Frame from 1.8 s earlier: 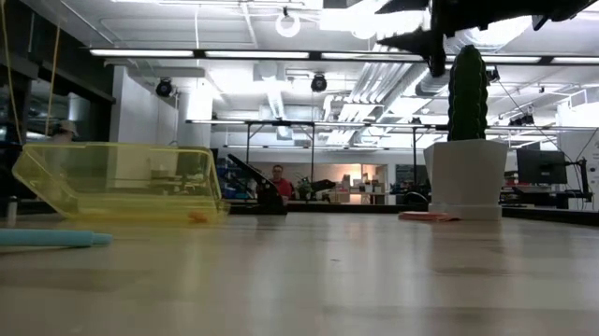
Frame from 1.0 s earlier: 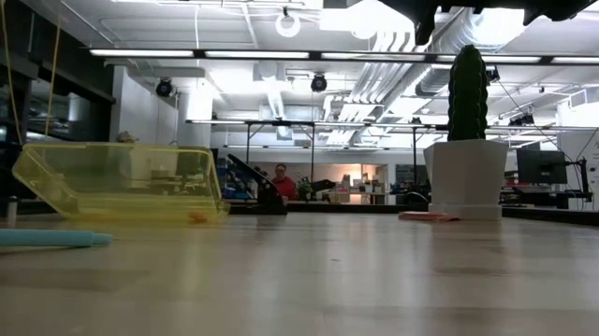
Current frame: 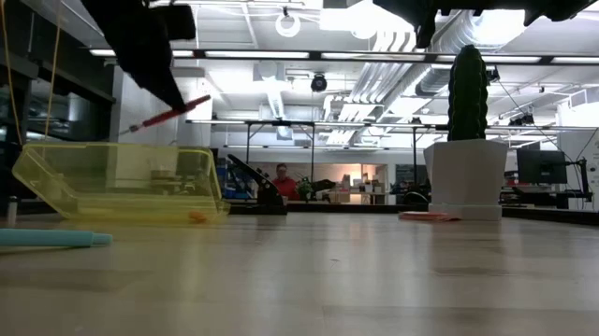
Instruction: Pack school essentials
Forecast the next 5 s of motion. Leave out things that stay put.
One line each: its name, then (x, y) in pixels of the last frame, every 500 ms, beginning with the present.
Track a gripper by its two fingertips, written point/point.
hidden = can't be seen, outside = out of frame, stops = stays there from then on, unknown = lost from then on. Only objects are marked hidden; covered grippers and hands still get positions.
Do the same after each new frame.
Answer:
translucent yellow pencil case: (122, 184) (122, 184) (117, 189) (113, 193) stops
red pen: (166, 116) (161, 141) (157, 169) (152, 198) (150, 215) stops
robot's left gripper: (184, 113)/(184, 113) (172, 138)/(172, 138) (166, 169)/(166, 169) (170, 183)/(169, 182) (169, 152)/(165, 141) outside outside outside outside outside outside
robot's right gripper: outside outside/(373, 3) outside/(373, 7) outside/(373, 10) outside/(373, 12) outside/(373, 12) outside/(373, 11) outside/(373, 10) outside/(373, 3) outside/(486, 19) outside

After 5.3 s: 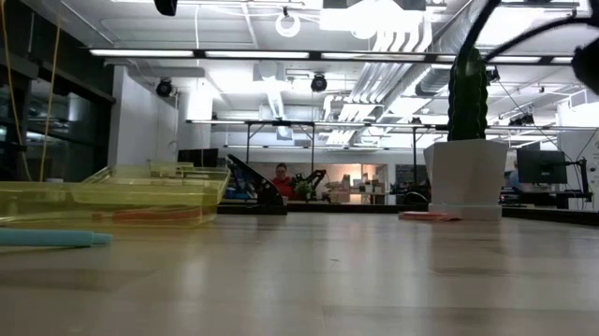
robot's right gripper: outside outside outside outside outside outside (518, 22)/(518, 22) outside outside outside outside

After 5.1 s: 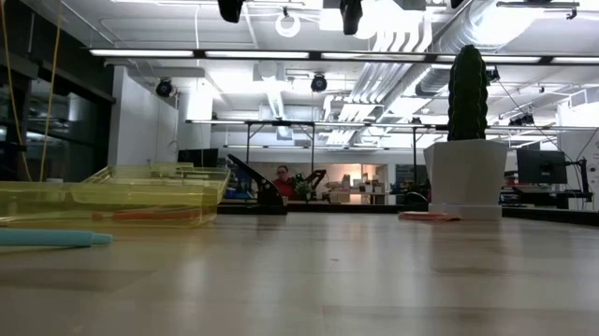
pink eraser: hidden hidden hidden hidden hidden hidden hidden (143, 116) (134, 159) (138, 191) (137, 213)
robot's left gripper: outside outside outside outside outside outside outside (164, 89)/(164, 89) (133, 159)/(133, 159) (141, 190)/(141, 190) (140, 158)/(145, 153)

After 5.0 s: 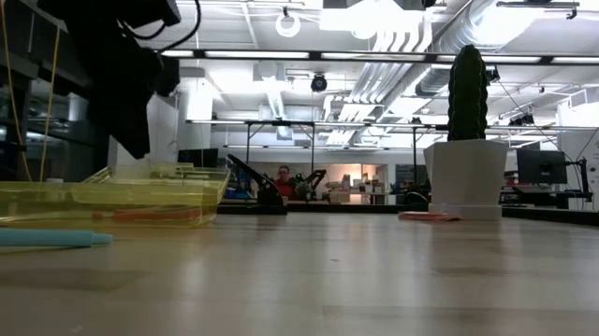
dark-handled scissors: hidden hidden hidden hidden hidden hidden (594, 267) (589, 267) (582, 266) (580, 266) (572, 251)
robot's left gripper: (140, 158)/(145, 153) outside outside outside outside stops
robot's right gripper: outside outside outside outside/(399, 23) outside outside outside outside outside outside outside

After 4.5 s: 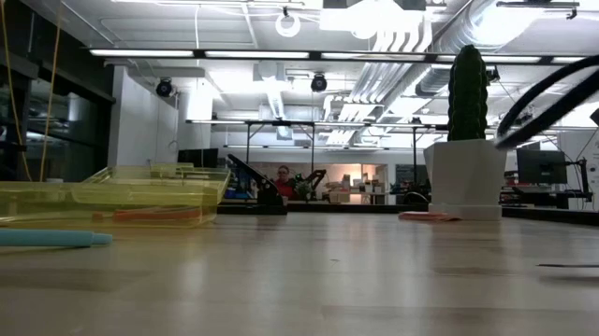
dark-handled scissors: (580, 266) (572, 251) (574, 211) (578, 156) hidden (298, 9) (297, 8) (296, 6) (295, 4) (296, 5) (276, 7)

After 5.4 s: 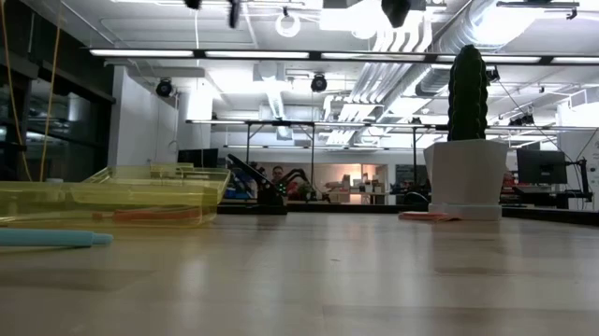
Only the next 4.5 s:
dark-handled scissors: (234, 9) (189, 4) (182, 11) (138, 104) (114, 169) (117, 185) (114, 199) (110, 216) stops
robot's left gripper: outside outside outside (144, 130)/(142, 129) (128, 183)/(119, 185) (135, 194)/(125, 197) (121, 196)/(106, 198) (133, 169)/(109, 169) outside outside

